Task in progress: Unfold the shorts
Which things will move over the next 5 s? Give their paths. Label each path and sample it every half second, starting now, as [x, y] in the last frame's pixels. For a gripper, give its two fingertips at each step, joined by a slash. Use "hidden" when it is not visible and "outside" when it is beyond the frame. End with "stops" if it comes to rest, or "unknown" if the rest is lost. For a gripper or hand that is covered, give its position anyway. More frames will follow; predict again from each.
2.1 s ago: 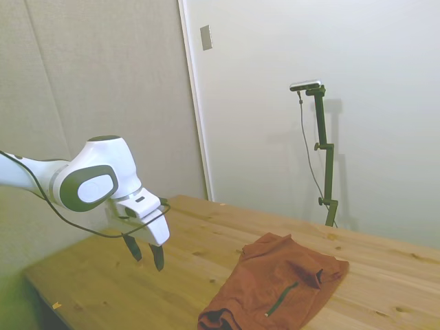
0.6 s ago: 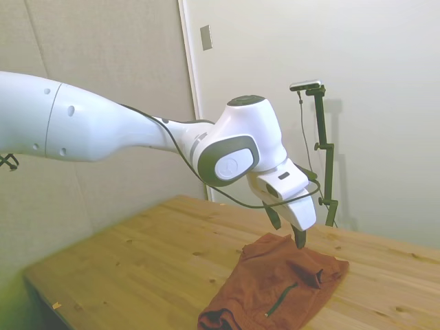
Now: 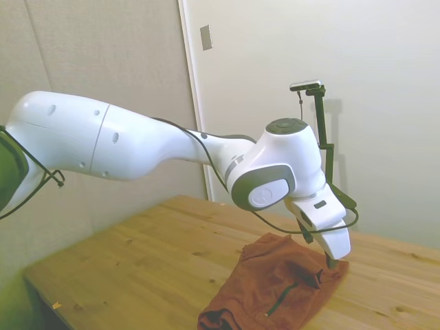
rust-brown shorts: [270, 285] [270, 285] [270, 285] [270, 285] [270, 285] [270, 285] [269, 282] [267, 277] [265, 272] [263, 270] [260, 270]
gripper: [333, 267]/[313, 243] [334, 276]/[316, 251] [328, 278]/[310, 254] [325, 281]/[308, 257] [323, 279]/[312, 264] [320, 275]/[318, 272] [317, 253]/[317, 253] [267, 211]/[267, 211] [227, 197]/[227, 197] [214, 209]/[214, 209] [206, 214]/[206, 214]

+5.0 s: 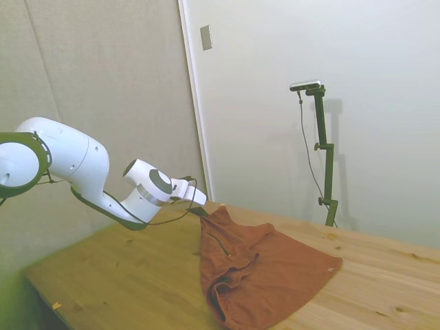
rust-brown shorts: [260, 270] [260, 270] [260, 271] [260, 271] [260, 271] [260, 271] [260, 271] [260, 271] [260, 271] [258, 270] [251, 270]
gripper: [206, 214]/[206, 214] [208, 210]/[206, 210] [230, 202]/[221, 201] [262, 221]/[239, 220] [269, 243]/[242, 238] [273, 257]/[247, 251] [266, 257]/[241, 251] [261, 258]/[243, 254] [255, 258]/[249, 256] [238, 244]/[238, 244] [174, 237]/[174, 237]

